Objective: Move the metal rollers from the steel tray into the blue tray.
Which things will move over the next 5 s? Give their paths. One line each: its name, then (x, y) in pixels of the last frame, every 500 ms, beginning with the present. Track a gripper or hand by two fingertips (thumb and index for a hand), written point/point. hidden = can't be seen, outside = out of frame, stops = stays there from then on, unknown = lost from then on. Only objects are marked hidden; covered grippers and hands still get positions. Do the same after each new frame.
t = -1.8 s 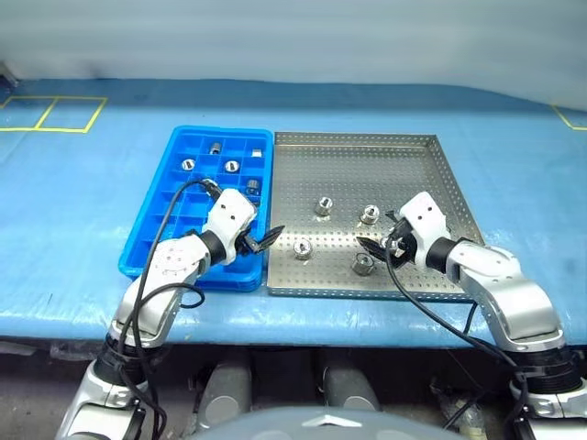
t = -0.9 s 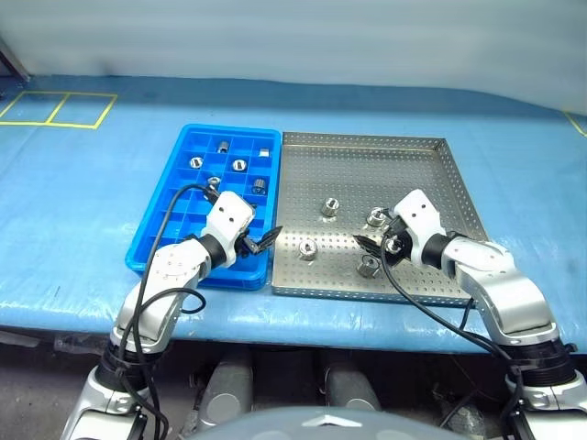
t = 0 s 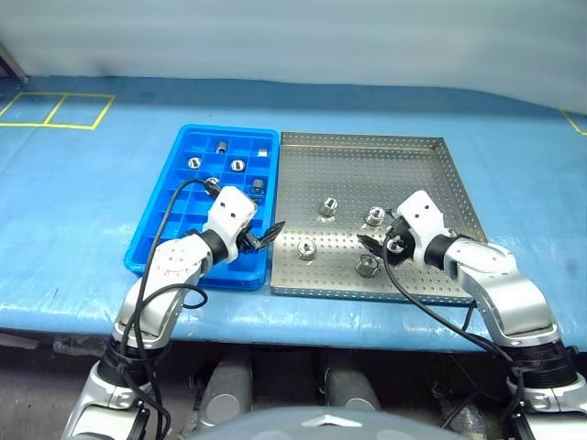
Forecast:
metal roller: (306, 249) (305, 249) (303, 249) (303, 249) (302, 249) (299, 248) (291, 251) (287, 252) (280, 223) hidden hidden
metal roller: (328, 207) (326, 207) (324, 206) (324, 206) (323, 206) (320, 206) (310, 206) (306, 205) (309, 205) (314, 205) (318, 205)
metal roller: (367, 266) (365, 265) (363, 264) (363, 264) (362, 263) (360, 263) (350, 259) (347, 258) (350, 259) (354, 261) (357, 262)
metal roller: (374, 216) (372, 215) (370, 214) (370, 214) (369, 214) (366, 214) (355, 211) (351, 210) (354, 211) (360, 212) (364, 213)
metal roller: (393, 246) (391, 245) (389, 245) (389, 245) (388, 245) (385, 244) (374, 241) (369, 239) (372, 241) (378, 242) (381, 243)
metal roller: (448, 237) hidden hidden hidden hidden hidden hidden hidden (426, 226) (431, 229) (436, 232)
left gripper: (285, 221)/(260, 199) (284, 219)/(258, 197) (283, 218)/(256, 196) (282, 221)/(255, 198) (297, 244)/(274, 220) (308, 257)/(293, 234) (304, 263)/(296, 242) (301, 262)/(294, 245) (296, 229)/(283, 213) (228, 202)/(208, 194) (184, 199)/(160, 197)
right gripper: (357, 235)/(385, 211) (359, 235)/(388, 212) (359, 235)/(389, 212) (357, 234)/(387, 211) (361, 235)/(391, 213) (363, 238)/(395, 216) (364, 238)/(400, 219) (362, 236)/(397, 216) (338, 253)/(365, 226) (333, 253)/(360, 224) (336, 249)/(363, 221)

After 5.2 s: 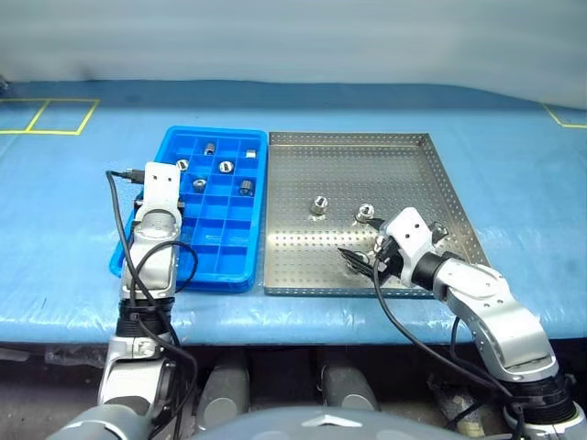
metal roller: hidden (165, 205) (138, 219) (136, 218) (136, 218) hidden (171, 202) (177, 199) (169, 203) (124, 226) (111, 233)
metal roller: (319, 205) (320, 205) (295, 214) (294, 214) (260, 193) (187, 225) (145, 246) hidden (145, 255) (104, 285) (93, 294)
metal roller: (358, 262) (359, 262) (338, 255) (335, 255) (335, 255) (350, 260) (360, 263) (363, 265) (359, 263) (324, 255) (312, 248)
metal roller: (365, 214) (366, 214) (339, 206) (338, 206) (338, 206) (356, 211) (367, 214) (372, 216) (366, 214) hidden (316, 203)
metal roller: (382, 244) (382, 244) (360, 236) (358, 236) (358, 236) (374, 241) hidden hidden (384, 246) (349, 232) (341, 230)
metal roller: (437, 232) (437, 232) (408, 218) (405, 217) (405, 217) (428, 227) (438, 234) (445, 238) hidden (386, 209) (383, 208)
left gripper: (177, 203)/(153, 202) (311, 154)/(271, 147) (318, 209)/(292, 199) (310, 207)/(289, 201) (281, 193)/(263, 182) (207, 223)/(186, 213) (164, 239)/(142, 234) (182, 228)/(142, 223) (337, 224)/(315, 200) (350, 255)/(331, 229) (332, 255)/(318, 235)
right gripper: (338, 247)/(365, 220) (342, 247)/(372, 221) (360, 253)/(395, 230) (357, 246)/(392, 221) (341, 247)/(372, 220) (336, 243)/(364, 216) (315, 256)/(336, 225) (314, 252)/(337, 221) (361, 248)/(394, 223) (386, 247)/(426, 224) (385, 241)/(425, 220)
gloved human hand: outside outside outside outside outside outside (576, 352)/(570, 345) (574, 320)/(554, 314) (561, 311)/(546, 309) (453, 194)/(424, 178) (422, 170)/(407, 159)

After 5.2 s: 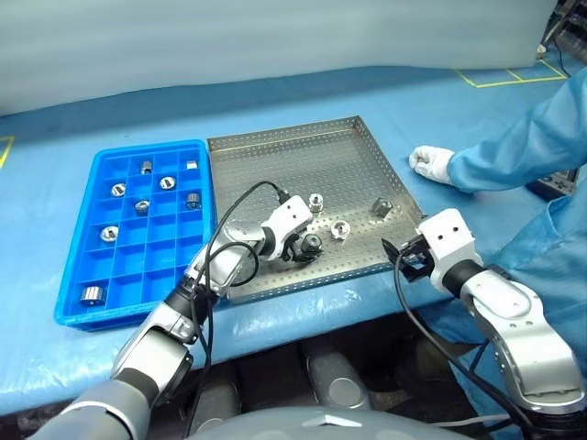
metal roller: (109, 234) (119, 228) (133, 220) (160, 207) (176, 200) (174, 200) (167, 202) (165, 203) (163, 203) hidden (189, 192)
metal roller: (92, 295) (100, 288) (103, 285) hidden hidden hidden (147, 253) (145, 254) (143, 255) hidden hidden
metal roller: (310, 246) (311, 237) (279, 220) (211, 210) (180, 223) (189, 227) (190, 226) (189, 227) (187, 227) hidden (209, 219)
metal roller: (316, 203) (322, 204) (334, 206) (357, 212) (371, 215) (374, 216) (376, 214) (375, 213) (374, 212) (322, 206) (262, 195)
metal roller: (340, 230) (347, 230) (360, 234) (372, 239) hidden hidden (391, 245) (390, 245) (389, 246) hidden (413, 261)
metal roller: (382, 207) (390, 211) (403, 217) (429, 230) (444, 238) (443, 237) hidden hidden (436, 232) (438, 234) (453, 244)
left gripper: (322, 252)/(310, 235) (321, 244)/(309, 228) (290, 227)/(274, 212) (223, 215)/(203, 206) (192, 224)/(170, 218) (236, 223)/(210, 211) (311, 223)/(282, 196) (317, 232)/(290, 204) (318, 236)/(293, 209) (266, 220)/(235, 201) (218, 216)/(180, 205)
right gripper: (382, 238)/(421, 217) (370, 237)/(408, 215) (356, 241)/(390, 218) (339, 244)/(367, 217) (331, 244)/(359, 216) (341, 229)/(369, 208) (357, 203)/(382, 196) (360, 207)/(382, 199) (362, 209)/(382, 200) (308, 208)/(328, 193) (251, 203)/(269, 185)
gloved human hand: (417, 170)/(410, 162) (426, 173)/(420, 165) (441, 180)/(435, 171) (471, 195)/(465, 187) (489, 205)/(484, 197) (488, 205)/(483, 197) (474, 200)/(466, 195) (415, 196)/(406, 192) (381, 182)/(372, 178) (467, 192)/(457, 183) (521, 225)/(511, 216)

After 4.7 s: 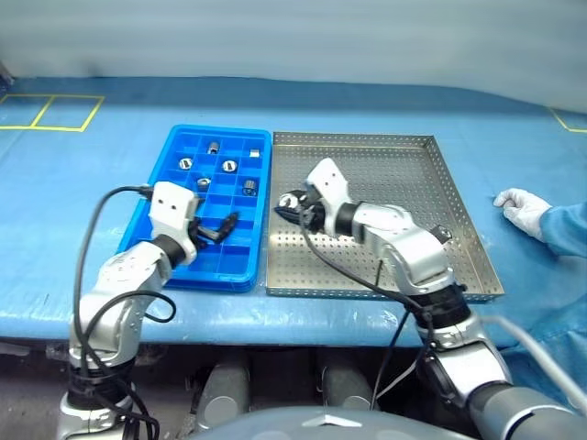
metal roller: hidden (189, 192) (197, 191) (187, 194) (158, 205) (155, 206) (156, 206) (163, 202) (165, 202) (171, 199) (189, 193)
metal roller: hidden hidden hidden hidden (138, 258) (136, 259) (136, 259) (143, 253) (145, 252) hidden (170, 239)
metal roller: hidden (209, 219) (216, 218) (208, 221) (182, 229) (180, 230) (181, 229) (187, 226) (189, 225) (194, 224) (209, 219)
metal roller: (289, 203) (244, 191) (249, 197) (239, 203) (213, 208) (210, 209) hidden hidden hidden (226, 205) (240, 202)
metal roller: hidden (413, 261) (421, 266) (413, 262) (387, 251) (375, 231) (324, 244) (317, 248) (320, 245) (258, 226) (223, 247)
metal roller: (440, 236) (461, 250) (471, 257) (473, 259) hidden hidden (428, 231) (437, 235) (439, 236) (445, 240) (462, 251)
left gripper: (237, 213)/(203, 199) (205, 218)/(165, 209) (224, 219)/(185, 209) (259, 214)/(225, 198) (316, 208)/(285, 188) (313, 211)/(282, 191) (289, 208)/(257, 190) (280, 207)/(248, 189) (277, 212)/(245, 193) (217, 221)/(183, 204) (189, 235)/(152, 222)
right gripper: (274, 209)/(293, 191) (235, 199)/(252, 181) (240, 196)/(261, 176) (292, 210)/(314, 190) (374, 246)/(393, 231) (374, 245)/(392, 230) (345, 240)/(367, 227) (307, 248)/(330, 231) (308, 249)/(327, 233) (248, 236)/(265, 217) (209, 256)/(228, 232)
gloved human hand: (505, 214)/(494, 203) (531, 232)/(522, 224) (541, 240)/(533, 232) (504, 226)/(496, 218) (405, 184)/(395, 179) (380, 221)/(369, 215) (339, 210)/(330, 207) (508, 247)/(499, 234) (551, 261)/(541, 243) (556, 269)/(547, 248) (576, 289)/(569, 268)

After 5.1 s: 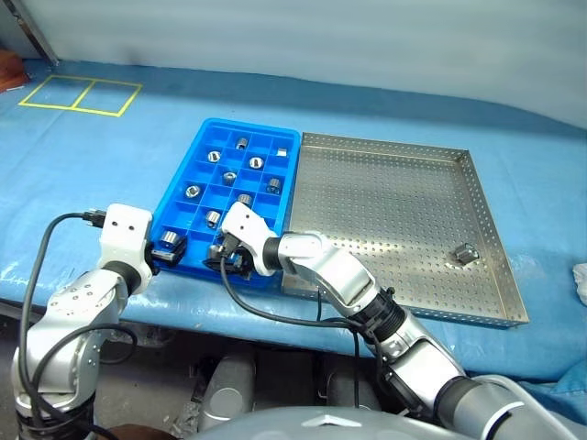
metal roller: (193, 192) hidden (159, 204) (159, 204) (158, 205) hidden hidden hidden hidden (175, 198) (168, 201)
metal roller: (170, 239) (170, 239) (138, 258) (139, 258) (138, 258) hidden hidden (158, 245) (155, 246) (152, 248) (146, 252)
metal roller: (213, 218) hidden (182, 229) (182, 229) (182, 229) hidden (199, 222) hidden hidden (196, 223) (189, 225)
metal roller: (244, 201) (244, 202) (214, 208) (214, 208) (213, 208) (222, 205) (230, 203) (232, 203) (280, 209) (345, 219) (336, 217)
metal roller: (466, 254) (467, 254) (431, 233) (428, 234) (396, 210) (291, 186) (255, 221) (250, 233) (248, 236) (247, 236) hidden
left gripper: (185, 238)/(148, 226) (258, 218)/(223, 202) (338, 221)/(308, 196) (331, 228)/(302, 204) (315, 220)/(284, 199) (227, 214)/(194, 200) (221, 223)/(188, 210) (239, 222)/(207, 207) (261, 223)/(229, 205) (282, 224)/(252, 203) (280, 227)/(250, 206)
right gripper: (203, 262)/(223, 237) (270, 218)/(295, 196) (402, 227)/(435, 218) (412, 232)/(437, 224) (381, 214)/(404, 202) (277, 192)/(300, 177) (246, 229)/(264, 212) (260, 215)/(288, 202) (300, 223)/(327, 207) (328, 232)/(354, 216) (324, 221)/(349, 209)
gloved human hand: (581, 294)/(574, 272) (581, 294)/(574, 272) (547, 259)/(536, 236) (545, 258)/(534, 236) (543, 257)/(532, 234) (553, 265)/(544, 243) (553, 255)/(540, 235) (285, 214)/(274, 202) (291, 202)/(279, 192) (411, 210)/(399, 203) (570, 285)/(558, 267)

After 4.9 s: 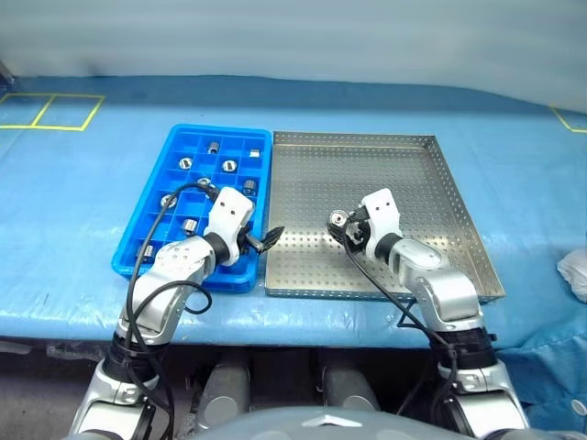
metal roller: (169, 201) (167, 201) (179, 197) (190, 193) (189, 194) (179, 197) stops
metal roller: (146, 252) (144, 252) hidden hidden (162, 242) (155, 246) (151, 248) stops
metal roller: (189, 225) hidden (201, 221) (208, 219) hidden (196, 223) stops
metal roller: (338, 220) (328, 205) (260, 197) (237, 203) (236, 205) hidden (364, 201) (412, 205) (448, 202) hidden hidden
metal roller: hidden (240, 237) (248, 236) (258, 236) (257, 236) (248, 236) stops
left gripper: (284, 226)/(255, 205) (261, 227)/(231, 208) (219, 228)/(185, 215) (214, 230)/(179, 219) (246, 225)/(214, 210) (269, 222)/(238, 203) (273, 222)/(242, 202) (269, 220)/(239, 202) (267, 223)/(238, 205) (272, 224)/(242, 205) (274, 225)/(245, 205)
right gripper: (327, 224)/(351, 212) (315, 209)/(338, 197) (248, 203)/(270, 188) (228, 197)/(250, 182) (279, 206)/(306, 192) (326, 216)/(354, 206) (336, 220)/(364, 210) (343, 219)/(372, 208) (387, 204)/(420, 195) (410, 190)/(443, 188) (417, 184)/(451, 185)
gloved human hand: (571, 285)/(559, 267) (569, 284)/(556, 266) (579, 293)/(569, 279) (533, 237)/(514, 230) (293, 174)/(282, 167) (231, 195)/(220, 187) (336, 202)/(326, 197) (510, 230)/(492, 218) outside outside outside

